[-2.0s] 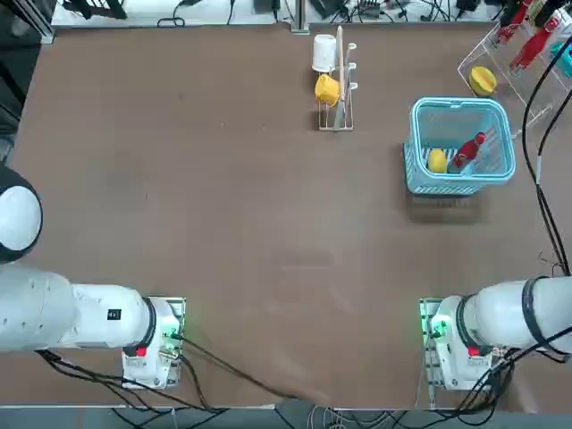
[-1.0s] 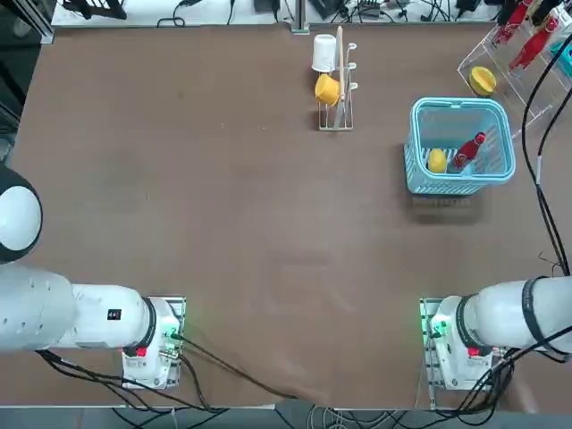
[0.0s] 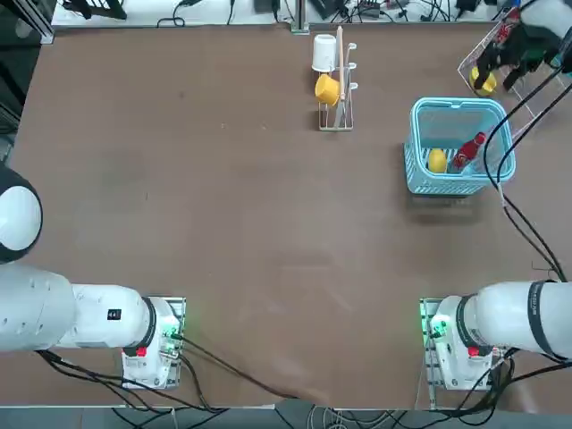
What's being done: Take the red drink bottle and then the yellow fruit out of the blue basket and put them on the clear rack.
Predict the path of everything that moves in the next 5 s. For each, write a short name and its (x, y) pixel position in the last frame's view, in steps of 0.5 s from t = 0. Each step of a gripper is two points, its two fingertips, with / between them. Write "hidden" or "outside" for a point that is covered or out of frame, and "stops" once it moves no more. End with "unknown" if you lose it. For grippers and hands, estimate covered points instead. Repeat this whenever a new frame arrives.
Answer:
red drink bottle: (467, 153) (467, 153) (467, 153) (467, 153) (467, 153) (467, 153) (467, 151) (471, 143) (498, 94) (524, 65) (543, 65)
right gripper: (477, 87)/(507, 88) (473, 107)/(500, 108) (469, 126)/(495, 126) (466, 135)/(491, 136) (465, 140)/(487, 141) (468, 141)/(485, 142) (472, 138)/(484, 140) (477, 126)/(488, 129) (507, 74)/(519, 78) (534, 45)/(546, 47) (553, 46)/(562, 49)

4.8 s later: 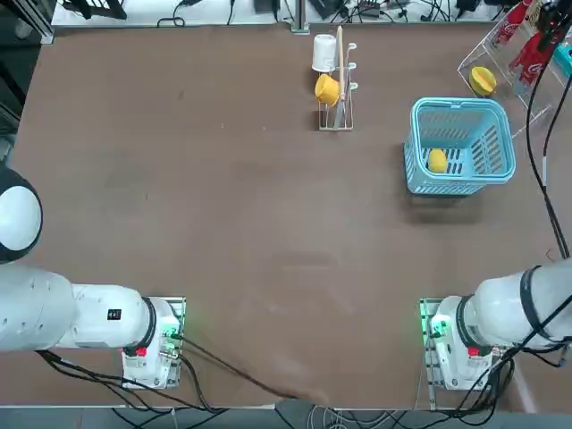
red drink bottle: (534, 65) (551, 65) (559, 73) (555, 78) (552, 79) stops
right gripper: (542, 46)/(555, 48) (563, 46)/(569, 49) outside (568, 61)/(570, 67) (566, 62)/(570, 68) (565, 64)/(570, 70) (563, 62)/(570, 68) (566, 43)/(570, 55) (525, 46)/(543, 50) (484, 49)/(513, 44) (466, 83)/(494, 80)

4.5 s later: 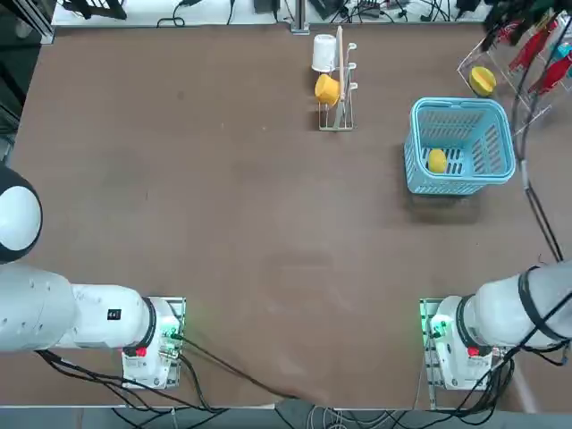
yellow lemon: (437, 161) (437, 161) (437, 161) (437, 161) (437, 161) (437, 161) (437, 161) (437, 161) (437, 161) (449, 139) (473, 94)
right gripper: (484, 49)/(513, 44) (466, 83)/(494, 80) (448, 116)/(474, 117) (431, 150)/(455, 154) (429, 153)/(453, 158) (428, 157)/(450, 163) (427, 159)/(448, 166) (427, 159)/(447, 167) (427, 159)/(446, 167) (438, 138)/(459, 144) (460, 95)/(486, 97)

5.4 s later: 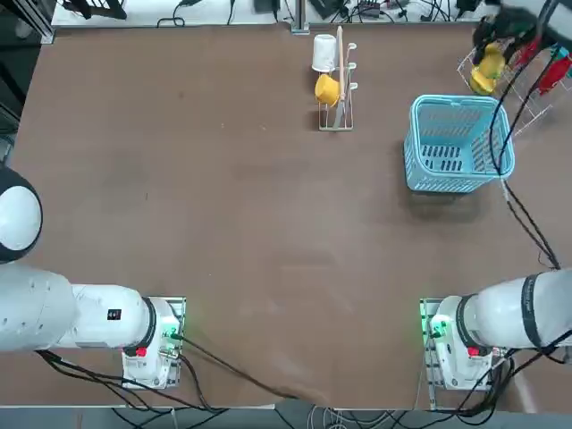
yellow lemon: (492, 61) (515, 58) (538, 56) (561, 54) (544, 63) (528, 79) (517, 91) (516, 98) (514, 102) (513, 106) (511, 109)
right gripper: (476, 63)/(506, 62) (499, 60)/(528, 61) (521, 58)/(550, 60) (543, 56)/(570, 59) (529, 67)/(557, 69) (513, 83)/(540, 84) (504, 96)/(530, 95) (503, 102)/(528, 101) (502, 105)/(526, 106) (500, 108)/(524, 110) (499, 111)/(522, 113)

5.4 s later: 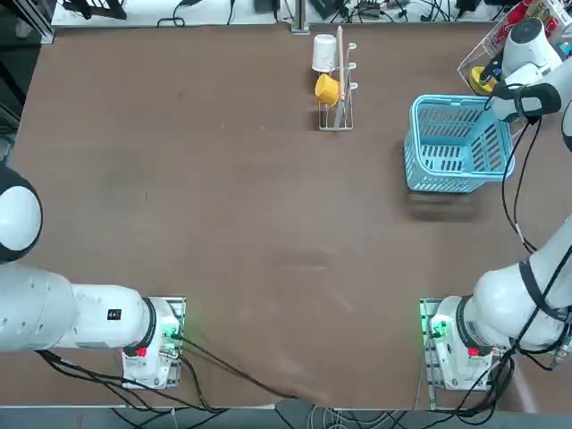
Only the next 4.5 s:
right gripper: (498, 113)/(521, 114) (496, 112)/(522, 114) (495, 108)/(523, 110) (497, 95)/(526, 96) (496, 70)/(525, 67) (491, 39)/(521, 38) (494, 22)/(526, 24) (502, 17)/(537, 18) (505, 23)/(541, 23) (508, 28)/(543, 28)

